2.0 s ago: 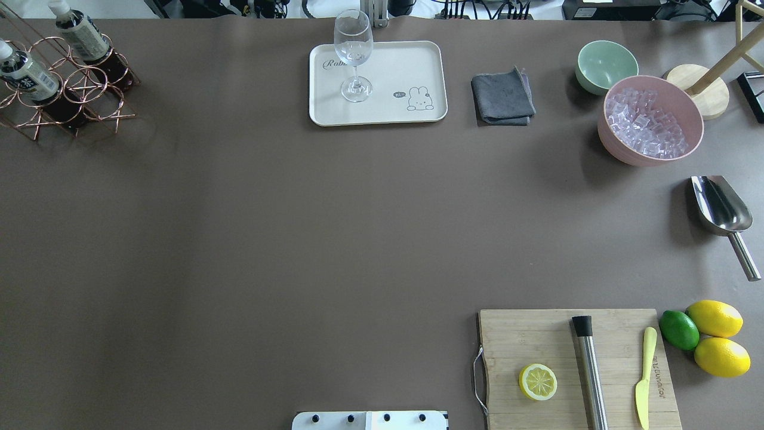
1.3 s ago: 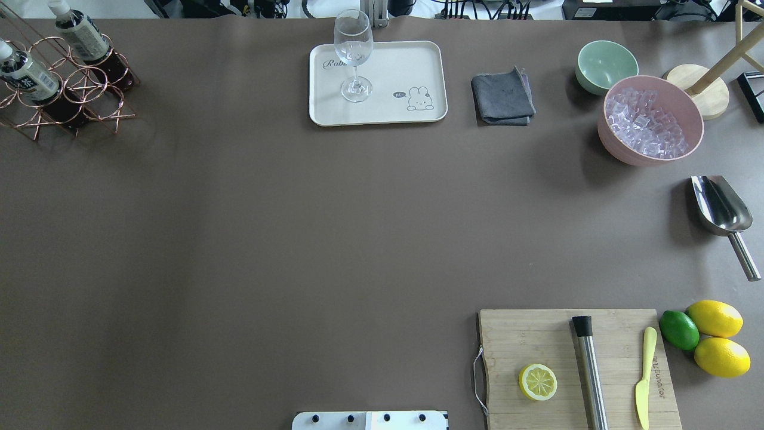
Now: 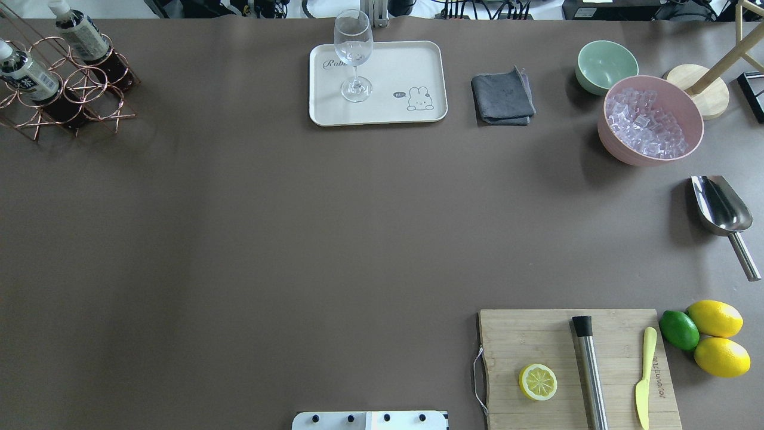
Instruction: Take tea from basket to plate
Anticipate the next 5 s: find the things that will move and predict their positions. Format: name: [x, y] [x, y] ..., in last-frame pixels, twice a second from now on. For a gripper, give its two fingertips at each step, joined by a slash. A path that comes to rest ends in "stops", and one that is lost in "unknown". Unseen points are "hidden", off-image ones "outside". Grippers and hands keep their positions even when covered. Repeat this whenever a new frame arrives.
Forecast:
robot's right gripper: outside outside outside outside outside outside [756, 135]/outside [734, 133]/outside [719, 136]/[763, 131] [704, 143]/[747, 137] [693, 147]/[735, 140]

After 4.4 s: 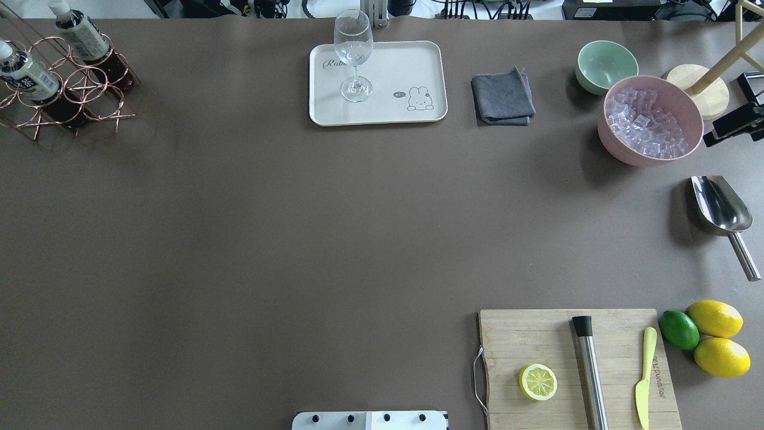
copper wire basket: [55, 81] [55, 81] [51, 81] [46, 67] [48, 80] [80, 105] [165, 139] [255, 174] [311, 206] [335, 231] [358, 254]
tea bottle with white cap: [92, 47] [92, 47] [88, 47] [81, 33] [85, 42] [127, 67] [216, 104] [311, 144] [359, 170] [383, 197] [406, 222]
tea bottle with white cap: [41, 87] [41, 87] [35, 87] [27, 74] [23, 86] [57, 112] [150, 149] [250, 187] [305, 220] [330, 247] [355, 272]
tea bottle with white cap: hidden hidden hidden hidden hidden [23, 79] [110, 106] [207, 137] [259, 174] [281, 201] [302, 226]
robot's left gripper: outside outside outside outside outside outside [121, 48]/[118, 62] [218, 85]/[216, 99] [276, 132]/[276, 145] [327, 164]/[329, 178] [353, 188]/[355, 202]
robot's right gripper: [707, 142]/[750, 136] [694, 147]/[735, 140] [682, 152]/[723, 145] stops

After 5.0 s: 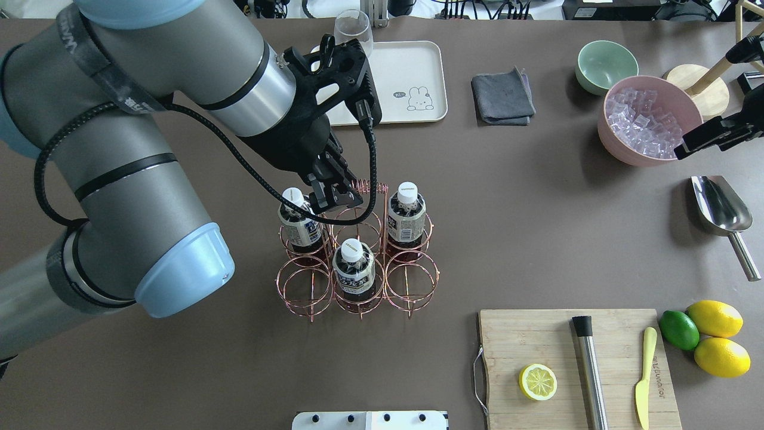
copper wire basket: [358, 254] [360, 255] [362, 255] [363, 256] [364, 252] [364, 250] [364, 249] [364, 248] [364, 247] [361, 243] [354, 232]
tea bottle with white cap: [406, 222] [406, 219] [406, 216] [406, 216] [404, 210] [403, 207] [403, 206] [402, 205] [402, 204] [400, 206] [394, 194]
tea bottle with white cap: [355, 272] [358, 271] [360, 270] [362, 272] [363, 268] [363, 266] [363, 265] [363, 264] [362, 263] [359, 258] [353, 247]
tea bottle with white cap: [302, 226] [303, 228] [304, 230] [304, 232] [304, 232] [303, 231] [302, 231] [302, 231] [301, 231] [299, 224] [295, 212]
robot's left gripper: [352, 188]/[354, 202] [354, 191]/[357, 205] [352, 189]/[355, 202] [350, 189]/[352, 202] [345, 182]/[348, 196] [343, 179]/[346, 193] [343, 177]/[345, 191] [343, 176]/[346, 189] [342, 174]/[345, 187] [337, 167]/[340, 180] [333, 161]/[336, 174]
robot's right gripper: [678, 155]/[719, 146] [679, 154]/[719, 146] [680, 153]/[721, 145] [667, 146]/[708, 139] [582, 130]/[627, 137] [529, 107]/[571, 134] [488, 110]/[527, 146] [450, 111]/[488, 146] [404, 156]/[443, 191] [403, 166]/[439, 198] [397, 154]/[431, 186]

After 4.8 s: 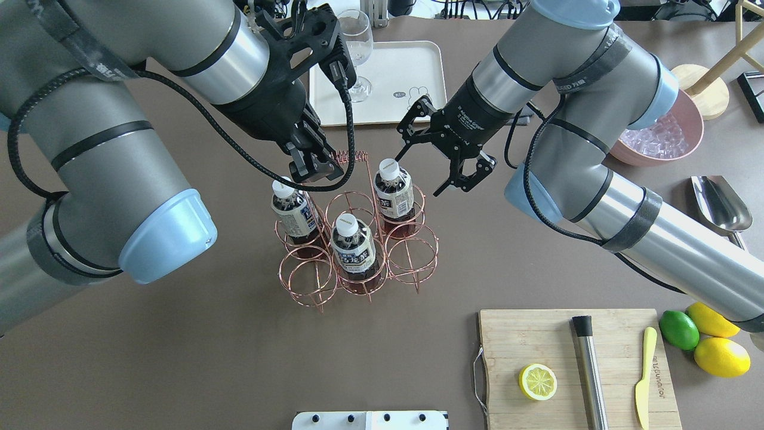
copper wire basket: [356, 237] [351, 222] [352, 228] [354, 227] [358, 229] [358, 230] [358, 230] [358, 229] [354, 215] [350, 201] [306, 159]
tea bottle with white cap: [395, 199] [392, 183] [394, 190] [394, 185] [396, 189] [396, 189] [397, 187] [405, 167] [432, 119] [459, 71] [467, 44]
tea bottle with white cap: [355, 251] [351, 238] [350, 244] [351, 240] [357, 245] [357, 245] [357, 245] [357, 245] [352, 231] [347, 218] [301, 175]
tea bottle with white cap: [296, 216] [293, 202] [294, 206] [295, 203] [299, 210] [300, 210] [299, 210] [297, 212] [292, 197] [286, 182] [239, 142]
robot's left gripper: [333, 161]/[336, 174] [332, 160]/[335, 173] [333, 162]/[336, 175] [332, 164]/[335, 177] [331, 164]/[334, 177] [331, 165]/[334, 177] [331, 165]/[334, 177] [329, 163]/[332, 176] [327, 160]/[330, 173] [315, 138]/[318, 151] [261, 75]/[264, 88]
robot's right gripper: [400, 162]/[435, 193] [387, 137]/[421, 169] [380, 138]/[412, 168] [373, 157]/[401, 182] [377, 164]/[394, 179] [379, 159]/[401, 178] [383, 159]/[399, 174] [399, 128]/[416, 145] [442, 45]/[461, 67] [450, 11]/[466, 27] [472, 10]/[488, 22]

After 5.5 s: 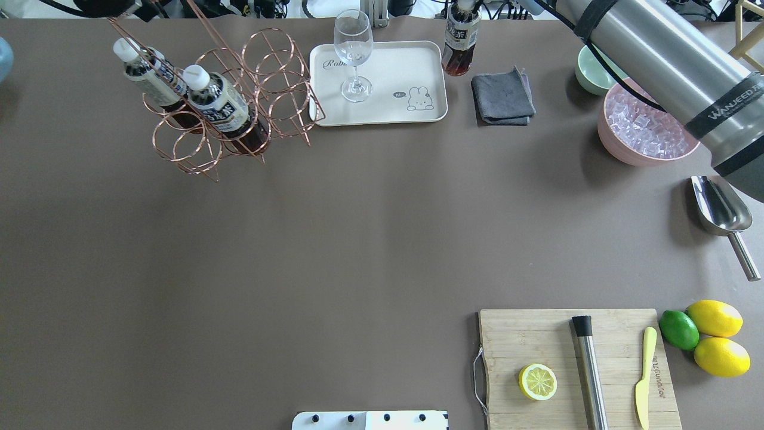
copper wire basket: [232, 98] [165, 81] [121, 61] [102, 41] [106, 45] [107, 47] [111, 51] [108, 59] stops
tea bottle with white cap: [461, 31] [435, 43] [419, 52] [410, 56] [413, 59] [415, 63] stops
tea bottle with white cap: [226, 110] [153, 89] [106, 67] [86, 46] [90, 49] [91, 53] [95, 57] [92, 64] stops
tea bottle with white cap: [161, 85] [95, 63] [57, 37] [48, 14] [59, 16] [62, 19] [65, 25] [62, 31] stops
robot's left gripper: [149, 1]/[154, 14] outside outside outside outside outside outside outside outside stops
robot's right gripper: [456, 4]/[472, 13] [423, 15]/[440, 23] [404, 27]/[422, 33] [403, 30]/[420, 35] [406, 34]/[424, 39] [404, 36]/[426, 41] [395, 24]/[441, 37] [447, 63]/[498, 72] [576, 131]/[628, 133] [724, 166]/outside outside

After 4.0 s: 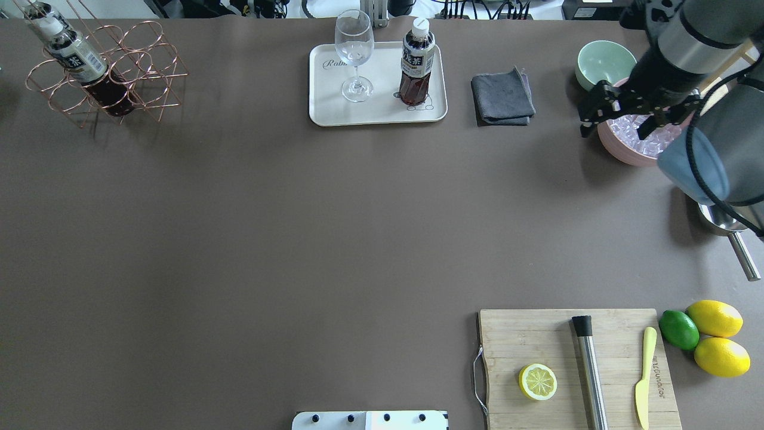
robot's right gripper: [584, 134]/[636, 136] [733, 168]/outside outside outside outside outside outside stops

